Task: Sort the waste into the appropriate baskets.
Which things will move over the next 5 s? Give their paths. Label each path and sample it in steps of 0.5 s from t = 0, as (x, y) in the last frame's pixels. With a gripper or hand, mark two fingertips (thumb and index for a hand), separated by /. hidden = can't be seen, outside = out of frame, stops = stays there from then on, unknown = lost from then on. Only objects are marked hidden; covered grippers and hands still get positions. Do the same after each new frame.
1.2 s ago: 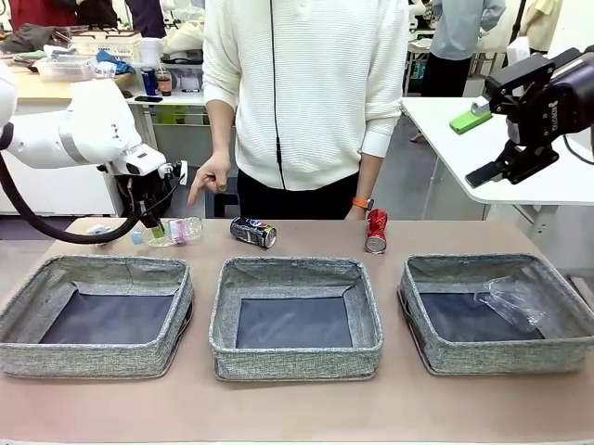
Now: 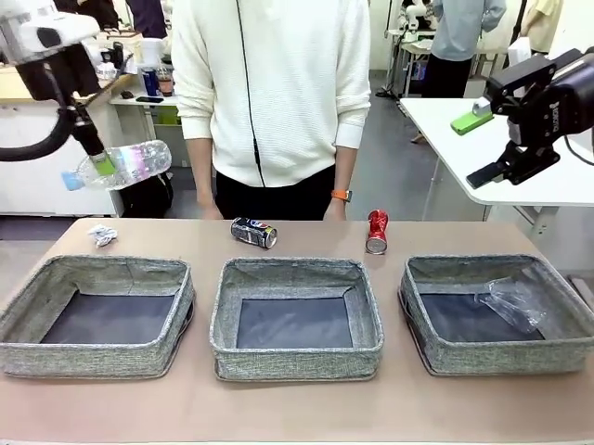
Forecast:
clear plastic bottle with blue cap: (120, 166) (144, 161) (168, 156) (192, 151) (217, 145) (241, 140) (263, 128) (283, 106) (302, 83) (313, 70) (313, 71)
hand on the left: (222, 222)/(213, 233) (224, 222)/(216, 233) (227, 222)/(219, 233) (230, 222)/(222, 233) (232, 222)/(225, 233) stops
hand on the right: (324, 222)/(331, 233) (327, 222)/(334, 233) (330, 222)/(337, 233) (332, 222)/(340, 233) (335, 222)/(343, 233) stops
robot's left gripper: (105, 174)/(103, 172) (106, 168)/(102, 165) (141, 170)/(136, 168) (146, 170)/(141, 169) (155, 171)/(150, 169) (184, 156)/(178, 157) (285, 152)/(275, 154) (284, 101)/(272, 102) (314, 72)/(303, 76) stops
robot's right gripper: (469, 182)/(454, 130) (469, 182)/(454, 130) (468, 182)/(453, 130) (483, 184)/(469, 131) (554, 203)/(554, 144) (525, 201)/(518, 146) stops

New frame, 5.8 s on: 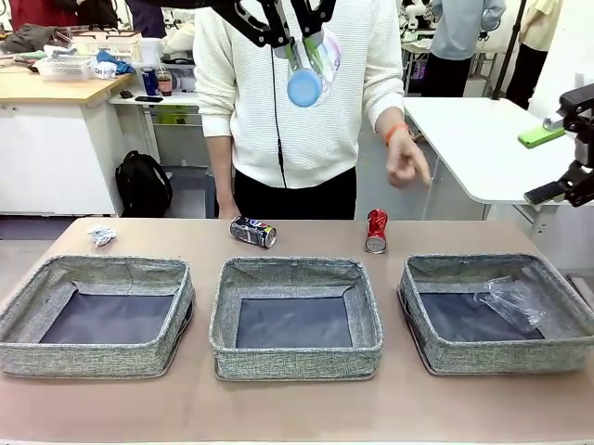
clear plastic bottle with blue cap: (314, 71) (314, 71) (314, 71) (363, 165) (414, 235) (451, 257) (464, 261) (462, 286) (459, 304) stops
hand on the left: (238, 222)/(230, 233) (239, 222)/(232, 234) (239, 222)/(232, 234) (239, 222)/(231, 234) (237, 222)/(230, 234) (238, 222)/(230, 234) (239, 222)/(232, 234) (239, 222)/(232, 234) (238, 222)/(231, 234) (231, 222)/(224, 233) (222, 222)/(214, 233)
hand on the right: (394, 179)/(429, 186) (398, 211)/(437, 235) (397, 211)/(436, 234) (397, 210)/(435, 234) (397, 210)/(434, 235) (397, 212)/(434, 235) (398, 215)/(435, 236) (399, 216)/(434, 236) (381, 199)/(400, 214) (345, 191)/(346, 201) (332, 219)/(340, 231)
robot's left gripper: (317, 74)/(306, 78) (317, 74)/(306, 78) (317, 74)/(305, 78) (360, 146)/(348, 147) (412, 245)/(403, 244) (450, 263)/(442, 262) (481, 271)/(445, 264) (486, 267)/(436, 257) (489, 263)/(437, 254) (454, 200)/(391, 203) (270, 101)/(221, 139)
robot's right gripper: (527, 199)/(520, 144) (527, 199)/(520, 144) (527, 199)/(520, 144) outside outside outside outside outside outside outside outside

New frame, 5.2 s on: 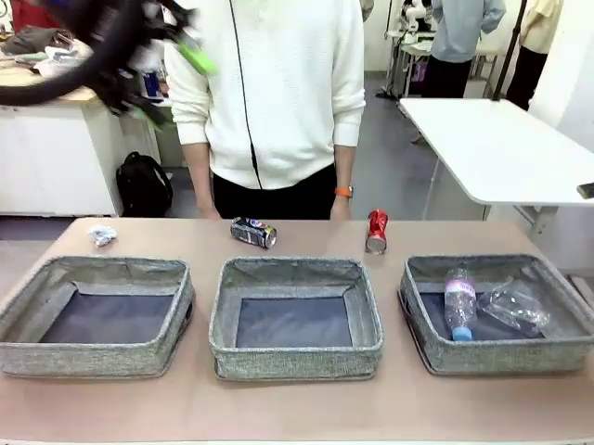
hand on the left: (220, 222)/(212, 233) (218, 222)/(210, 233) (226, 222)/(219, 233) (239, 222)/(231, 233) (241, 222)/(233, 233) (248, 211)/(238, 225) (257, 196)/(244, 215) (266, 181)/(249, 206) stops
hand on the right: (330, 220)/(338, 231) (329, 221)/(337, 232) (332, 221)/(340, 232) (343, 222)/(350, 233) (345, 222)/(352, 233) (344, 222)/(351, 233) stops
robot's left gripper: (200, 69)/(163, 124) outside outside outside outside outside outside outside outside (94, 199)/(96, 205) (182, 248)/(205, 210)
robot's right gripper: (580, 190)/outside (592, 175)/outside outside stops

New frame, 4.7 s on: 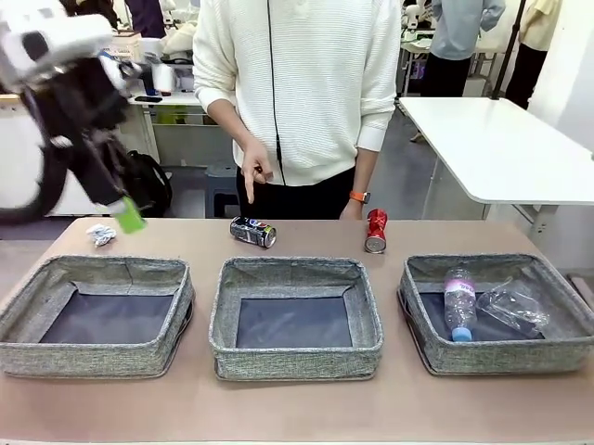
robot's left gripper: (127, 226)/(136, 208) (201, 236)/(232, 196) (214, 218)/(244, 179) (205, 206)/(237, 159) (190, 236)/(216, 200) (229, 221)/(248, 194) (239, 223)/(258, 198) (246, 232)/(263, 208) (248, 236)/(265, 212) (246, 245)/(264, 222) (243, 252)/(261, 231)

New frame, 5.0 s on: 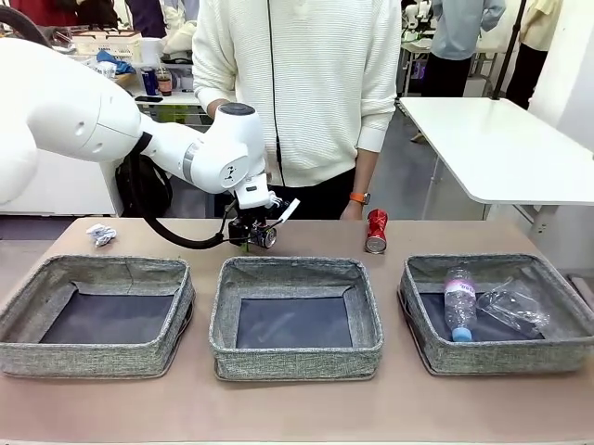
black Pepsi can: (253, 232) (253, 233) (254, 231) (255, 228) (264, 209) (267, 173) (261, 175) (249, 172) (281, 132) (313, 124) (299, 95)
hand on the left: (269, 180)/(251, 204) (269, 180)/(251, 204) (268, 180)/(251, 204) (267, 180)/(250, 204) (257, 194)/(244, 212) (253, 218)/(246, 228) (223, 222)/(214, 232) (218, 222)/(210, 232) (226, 222)/(218, 233) (242, 222)/(234, 233) (245, 222)/(237, 233)
hand on the right: (340, 222)/(347, 233) (340, 222)/(347, 233) (340, 222)/(347, 233) (340, 222)/(347, 233) (336, 222)/(344, 233) (329, 222)/(337, 233) (321, 221)/(329, 232) (323, 221)/(330, 232) (330, 222)/(337, 233) (343, 222)/(351, 233) (345, 222)/(353, 234)
robot's left gripper: (243, 252)/(261, 231) (251, 245)/(254, 243) (249, 248)/(256, 240) (253, 244)/(253, 244) (267, 240)/(268, 240) (269, 200)/(269, 200) (265, 203)/(264, 203) (258, 198)/(258, 198) (298, 163)/(298, 163) (319, 157)/(319, 157) (296, 144)/(296, 143)

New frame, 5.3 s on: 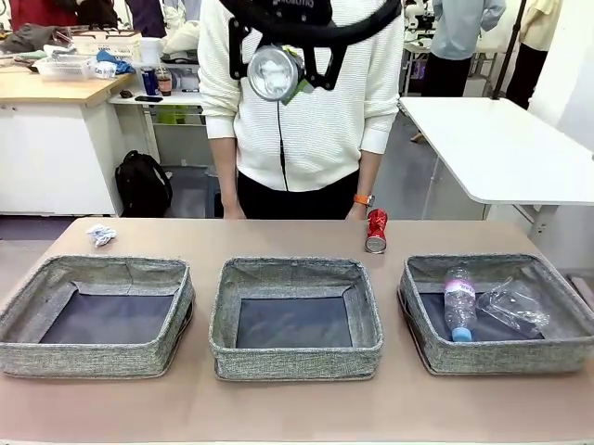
black Pepsi can: (279, 70) (291, 52) (295, 46) (295, 46) (294, 46) (294, 46) (294, 46) (288, 44) (146, 72) (27, 129) (27, 193)
hand on the left: (245, 222)/(237, 233) (245, 222)/(237, 233) (246, 222)/(237, 233) (247, 222)/(238, 232) (230, 202)/(214, 213) (198, 196)/(162, 210) (183, 205)/(137, 222) (180, 206)/(135, 222) stops
robot's left gripper: (284, 120)/(283, 120) (303, 87)/(303, 87) (303, 91)/(303, 91) (303, 91)/(303, 91) (303, 91)/(303, 91) (303, 91)/(302, 91) (303, 91)/(302, 91) (298, 89)/(298, 89) (195, 75)/(195, 75) (56, 149)/(56, 149) (58, 236)/(58, 236)

